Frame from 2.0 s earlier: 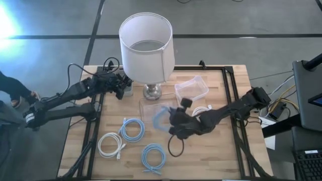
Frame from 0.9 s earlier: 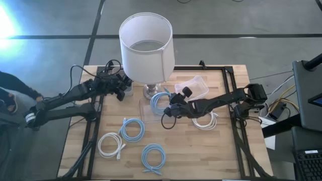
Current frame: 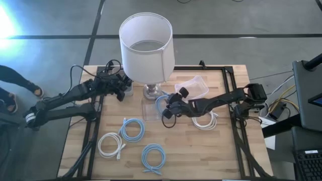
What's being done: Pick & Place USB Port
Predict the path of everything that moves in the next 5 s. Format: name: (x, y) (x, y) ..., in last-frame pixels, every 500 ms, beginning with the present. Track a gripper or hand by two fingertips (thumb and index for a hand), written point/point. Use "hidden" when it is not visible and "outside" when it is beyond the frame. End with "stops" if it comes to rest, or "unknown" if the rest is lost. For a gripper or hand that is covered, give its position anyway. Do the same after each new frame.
coiled blue cable: (132, 130) (132, 130) (132, 130) (132, 129) (132, 128) (132, 128) (131, 128) (137, 122) (149, 116) (158, 111) (159, 108)
human hand: outside outside outside outside outside (33, 41)/(38, 43) (43, 50)/(48, 51) outside outside outside outside
robot's left gripper: (123, 84)/(126, 87) (126, 97)/(127, 101) (130, 112)/(131, 117) (131, 116)/(131, 121) (131, 118)/(132, 122) (132, 119)/(132, 120) (132, 116)/(132, 116) (136, 110)/(136, 111) (152, 105)/(153, 105) (156, 100)/(156, 101) (156, 94)/(156, 94)
robot's right gripper: (165, 99)/(168, 96) (160, 103)/(162, 99) (161, 104)/(163, 100) (161, 104)/(163, 100) (161, 104)/(163, 100) (161, 104)/(163, 100) (161, 104)/(164, 100) (162, 104)/(164, 100) (161, 106)/(163, 103) (171, 111)/(173, 107) (174, 116)/(176, 112)

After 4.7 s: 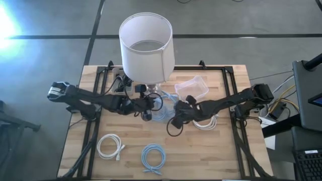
robot's left gripper: (155, 97)/(156, 98) (156, 94)/(156, 94) (157, 96)/(157, 97) (157, 95)/(158, 99) (159, 96)/(160, 101) (155, 96)/(156, 101) (157, 117)/(156, 123) (153, 138)/(152, 144) (154, 142)/(153, 147) (155, 144)/(154, 149) (154, 146)/(154, 151)
robot's right gripper: (174, 111)/(176, 108) (174, 117)/(175, 114) (171, 121)/(172, 118) (171, 122)/(172, 118) (170, 125)/(171, 122) (170, 127)/(172, 124) (170, 127)/(172, 124) (171, 127)/(173, 124) (171, 126)/(172, 123) stops

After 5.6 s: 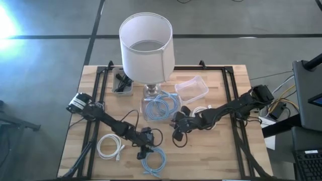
coiled blue cable: (153, 161) (154, 155) (154, 150) (155, 151) (159, 120) (159, 110) (157, 106) stops
robot's left gripper: (154, 147)/(154, 152) (156, 138)/(155, 143) (156, 137)/(156, 139) (158, 138)/(158, 139) (155, 112)/(156, 112) (151, 93)/(152, 93) (148, 92)/(149, 93) (152, 98)/(153, 100) (152, 97)/(153, 98) (151, 94)/(154, 99) (156, 97)/(158, 102)
robot's right gripper: (170, 124)/(171, 121) (169, 123)/(170, 120) (169, 123)/(170, 120) (169, 123)/(171, 120) (175, 135)/(176, 133) (176, 136)/(176, 133) (176, 136)/(176, 133) (175, 136)/(176, 133) (175, 134)/(176, 132) (175, 133)/(176, 131) (182, 133)/(183, 130)

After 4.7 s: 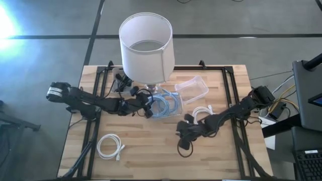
coiled white cable: (204, 117) (203, 117) (203, 117) (202, 117) (202, 117) (201, 118) (200, 118) (200, 118) (200, 118) (201, 118) (195, 110)
robot's right gripper: (176, 134)/(176, 131) (192, 131)/(193, 128) (195, 126)/(198, 123) (193, 128)/(196, 124) (192, 128)/(194, 126) (191, 127)/(193, 124) (192, 126)/(195, 124) (192, 127)/(195, 124) (192, 126)/(194, 124) (193, 126)/(193, 125) (188, 119)/(188, 119)

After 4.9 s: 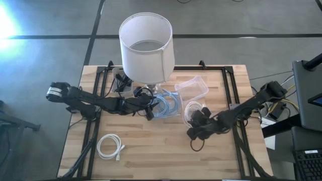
coiled white cable: (195, 114) (197, 94) (198, 82) (195, 82) (191, 82) (188, 84) (190, 85) (190, 86) stops
robot's left gripper: (156, 97)/(158, 102) (156, 97)/(158, 102) (156, 97)/(158, 102) (155, 97)/(158, 102) (155, 97)/(158, 102) (155, 98)/(158, 102) (155, 98)/(158, 102) (155, 98)/(158, 102) (155, 98)/(158, 102) (155, 97)/(157, 102) (144, 123)/(143, 129)
robot's right gripper: (188, 121)/(188, 121) (191, 104)/(191, 104) (189, 90)/(190, 89) (185, 89)/(185, 88) (184, 88)/(184, 88) (182, 90)/(183, 89) (184, 91)/(185, 91) (185, 90)/(186, 90) (184, 91)/(186, 90) (181, 90)/(185, 88) (179, 102)/(181, 100)

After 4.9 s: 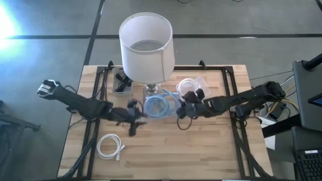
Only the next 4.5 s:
coiled white cable: (110, 147) (110, 147) (110, 147) (110, 147) (120, 148) (134, 149) (148, 136) (157, 124) (160, 118) (161, 119)
robot's left gripper: (148, 115)/(148, 121) (123, 135)/(123, 141) (110, 134)/(110, 140) (109, 134)/(109, 139) (114, 141)/(114, 141) (133, 138)/(133, 138) (144, 123)/(145, 124) (153, 113)/(153, 114) (156, 108)/(156, 108) (156, 109)/(156, 110)
robot's right gripper: (179, 99)/(182, 97) (178, 109)/(180, 106) (178, 109)/(180, 106) (178, 109)/(180, 106) (178, 109)/(180, 106) (174, 108)/(176, 106) (168, 119)/(170, 115) stops

